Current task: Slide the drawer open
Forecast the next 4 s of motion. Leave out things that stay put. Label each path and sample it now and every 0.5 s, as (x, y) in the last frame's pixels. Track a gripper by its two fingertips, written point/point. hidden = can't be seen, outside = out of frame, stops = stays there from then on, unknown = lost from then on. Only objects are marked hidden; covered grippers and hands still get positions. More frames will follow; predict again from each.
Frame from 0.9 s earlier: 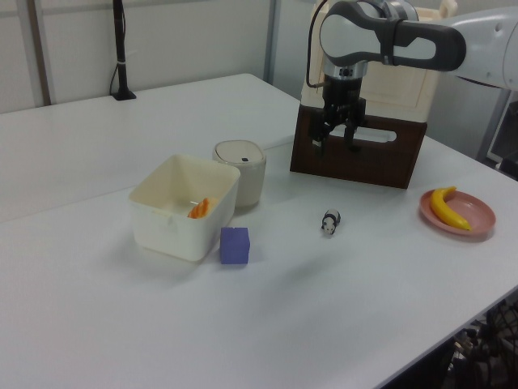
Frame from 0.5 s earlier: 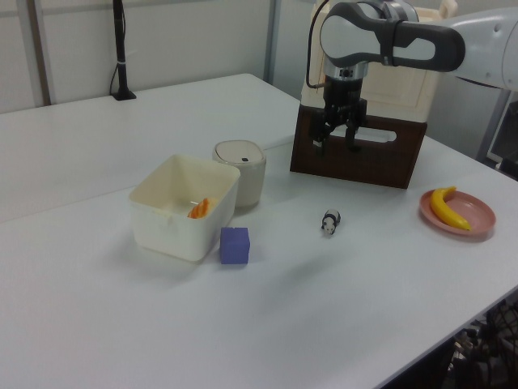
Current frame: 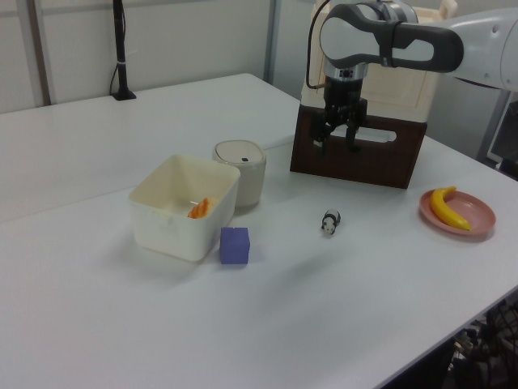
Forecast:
brown drawer with white handle: (360, 130) (360, 130) (360, 130) (360, 130) (360, 132) (360, 137) (359, 144) stops
gripper: (349, 145)/(322, 155) (360, 130)/(343, 146) (361, 123)/(350, 143) (359, 134)/(350, 153) (353, 135)/(346, 150) (345, 146)/(341, 161) (339, 156)/(336, 171) (337, 129)/(328, 146) (330, 136)/(301, 147)

